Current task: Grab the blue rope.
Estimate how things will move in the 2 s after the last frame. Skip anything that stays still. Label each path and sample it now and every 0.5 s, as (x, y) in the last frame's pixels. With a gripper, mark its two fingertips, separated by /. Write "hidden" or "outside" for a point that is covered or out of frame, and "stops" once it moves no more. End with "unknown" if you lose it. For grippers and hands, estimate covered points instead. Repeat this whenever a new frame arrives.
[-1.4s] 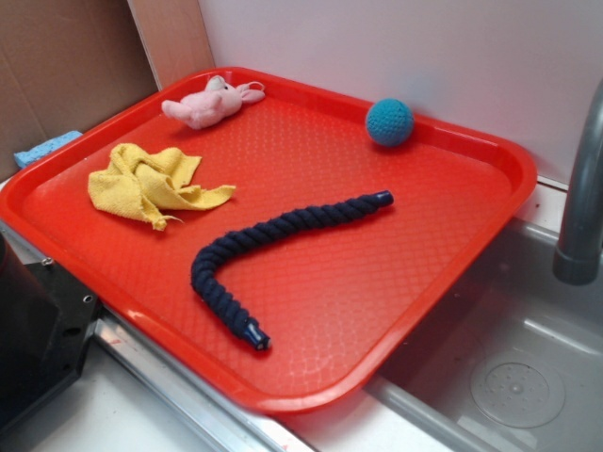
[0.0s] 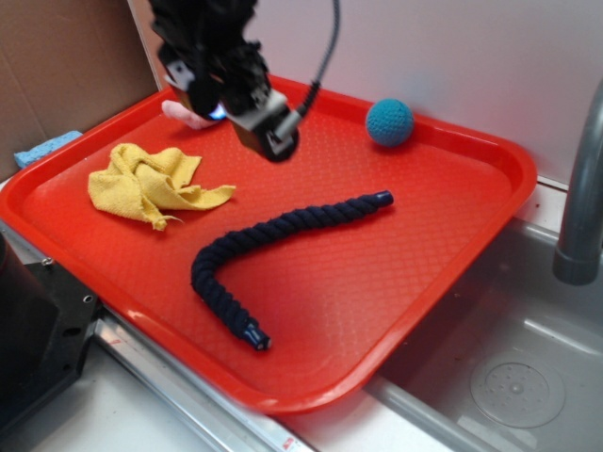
dark blue rope: (256, 238) (256, 238) (256, 238) (245, 239) (215, 247)
robot's right gripper: (221, 118)/(274, 145) (277, 182)/(324, 214) (310, 215)/(345, 249) (312, 222)/(329, 238) (258, 170)/(277, 182)

